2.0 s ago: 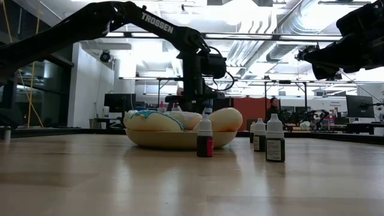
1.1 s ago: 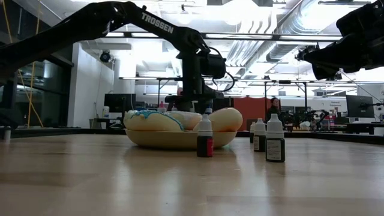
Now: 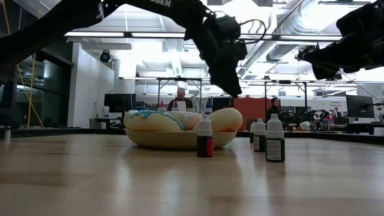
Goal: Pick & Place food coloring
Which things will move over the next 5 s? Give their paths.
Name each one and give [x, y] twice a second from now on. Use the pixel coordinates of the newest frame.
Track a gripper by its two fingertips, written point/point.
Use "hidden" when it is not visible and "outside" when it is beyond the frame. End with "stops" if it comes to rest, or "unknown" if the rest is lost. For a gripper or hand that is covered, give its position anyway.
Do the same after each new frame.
dark food coloring bottle with white cap: [254, 133] [254, 133] [254, 133] [254, 133] [254, 133] [254, 133] [254, 133] [253, 131] [254, 125] [248, 111] [232, 100]
robot's left gripper: [235, 98]/[239, 95] [245, 112]/[245, 111] [253, 122]/[253, 122] [257, 123]/[257, 123] [254, 130]/[253, 131] [256, 129]/[255, 129] [256, 132]/[255, 133] [258, 131]/[258, 131] [257, 131]/[258, 131] [255, 109]/[256, 108] [238, 104]/[240, 103]

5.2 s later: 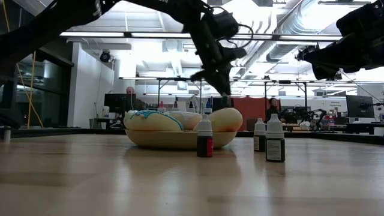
dark food coloring bottle with white cap: [225, 98] [215, 108] hidden hidden hidden hidden hidden hidden hidden hidden hidden
robot's left gripper: [228, 98]/[230, 97] [215, 104]/[217, 103] [208, 117]/[209, 117] [200, 118]/[202, 118] [197, 123]/[199, 123] [195, 122]/[198, 122] [196, 125]/[198, 125] [196, 125]/[199, 125] [193, 125]/[202, 125] [199, 112]/[207, 112] [213, 74]/[220, 73]

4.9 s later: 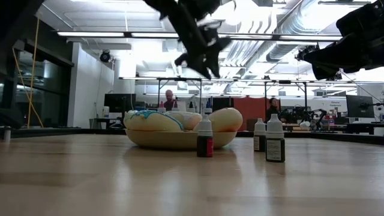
red food coloring bottle: [205, 136] [205, 136] [205, 136] [205, 136] [205, 136] [205, 136] [205, 136] [207, 130] [210, 121] [212, 113] [212, 84]
robot's left gripper: [210, 82]/[218, 81] [207, 48]/[208, 42] [182, 26]/[172, 15] [184, 56]/[167, 50] [201, 97]/[188, 98] [211, 122]/[199, 126] [215, 125]/[203, 129] [215, 134]/[204, 137] [212, 135]/[207, 136] [215, 127]/[213, 127] [225, 68]/[225, 66]

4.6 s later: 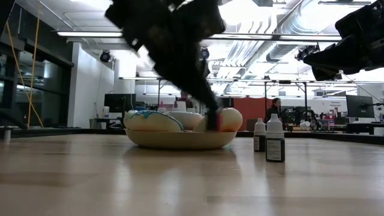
red food coloring bottle: [213, 112] [212, 78] [209, 54] [197, 70] hidden hidden hidden hidden hidden hidden hidden
robot's left gripper: [217, 115]/[216, 115] [223, 60]/[223, 57] [207, 55]/[209, 52] [195, 69]/[197, 68] [198, 81]/[201, 80] [212, 99]/[214, 98] [210, 116]/[212, 116] [209, 118]/[212, 118] [207, 121]/[210, 121] stops

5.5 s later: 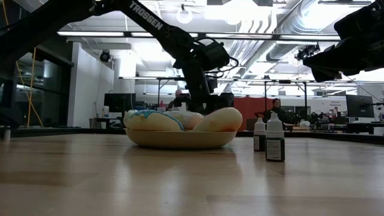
robot's left gripper: [207, 122]/[212, 123] [207, 123]/[214, 124] [208, 122]/[215, 123] [222, 97]/[229, 97] [243, 65]/[249, 62] [236, 17]/[233, 8] outside [253, 35]/[242, 26] [270, 85]/[263, 82] [279, 105]/[275, 105] [280, 130]/[277, 133]

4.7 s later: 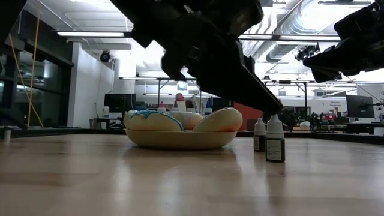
green food coloring bottle: [275, 139] [275, 139] [275, 139] [272, 123] [262, 83] [253, 44] [213, 56] [175, 77] hidden hidden hidden
robot's left gripper: [281, 111]/[278, 112] [281, 132]/[279, 135] [283, 136]/[282, 138] [284, 136]/[283, 136] [295, 119]/[297, 117] [270, 49]/[272, 46] [204, 55]/[205, 54] [175, 78]/[177, 78] [157, 103]/[159, 103] [159, 114]/[161, 114] [160, 120]/[162, 120]

